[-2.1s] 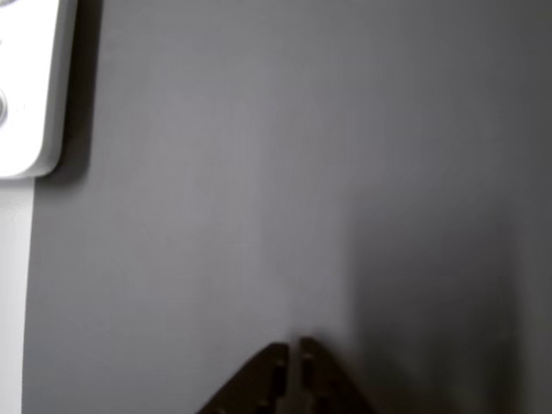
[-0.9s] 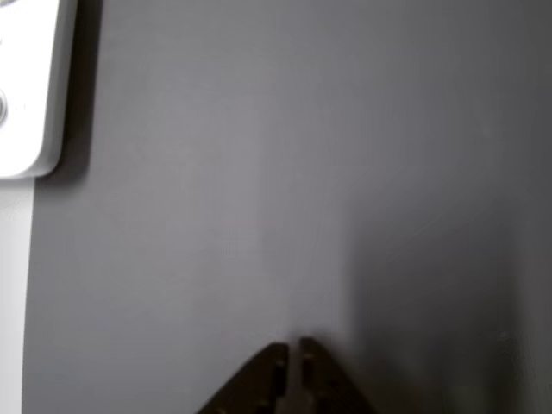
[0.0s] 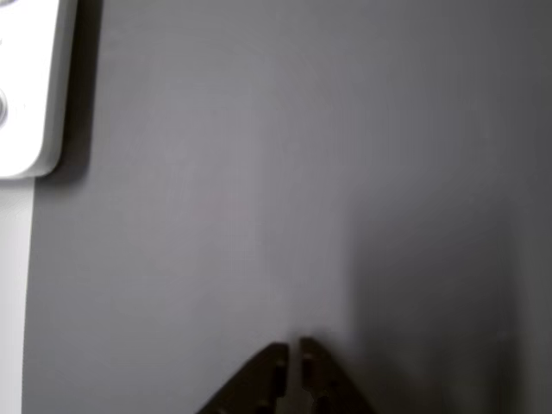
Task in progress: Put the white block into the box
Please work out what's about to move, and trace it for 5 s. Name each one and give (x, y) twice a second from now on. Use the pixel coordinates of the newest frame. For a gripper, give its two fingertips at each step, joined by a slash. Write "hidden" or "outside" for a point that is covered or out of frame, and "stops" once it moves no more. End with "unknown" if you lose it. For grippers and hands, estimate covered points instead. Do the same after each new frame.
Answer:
white block: hidden hidden (441, 91) (411, 162) (396, 233) (351, 257) (298, 270) (268, 279) (239, 278) (216, 304) (212, 317)
black gripper: (283, 345)/(304, 339) (283, 345)/(304, 339) (283, 346)/(304, 340) (283, 346)/(304, 340) (283, 346)/(304, 341) (283, 346)/(304, 341) (284, 346)/(304, 341) (260, 344)/(304, 340) (159, 337)/(304, 338) (129, 341)/(303, 337) (133, 340)/(303, 338)

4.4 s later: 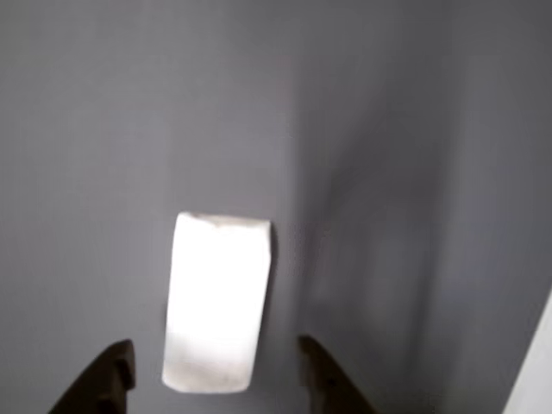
white block: (216, 302) (213, 315) (210, 327) (205, 337) (215, 342) (243, 338) (254, 336) stops
black gripper: (128, 342)/(303, 337) (132, 340)/(303, 338) (137, 339)/(303, 338) (141, 338)/(303, 338) (154, 338)/(304, 338) (183, 336)/(306, 338) (199, 335)/(310, 338) stops

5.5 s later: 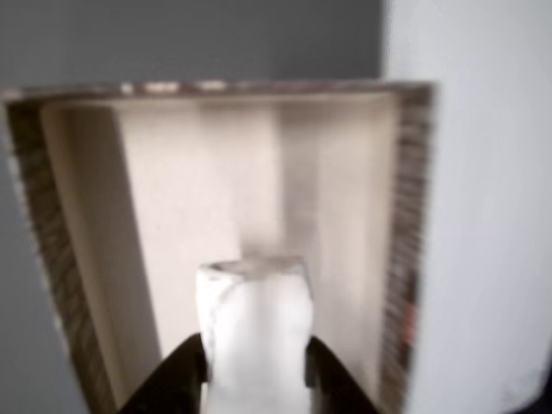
white block: (256, 336) (256, 336) (256, 336) (244, 330) (241, 318) (311, 323) (450, 407) hidden hidden hidden hidden
black gripper: (200, 335)/(310, 338) (200, 335)/(310, 338) (200, 335)/(310, 338) (108, 346)/(305, 337) (133, 348)/(303, 338) (261, 342)/(304, 339) (281, 344)/(304, 339) stops

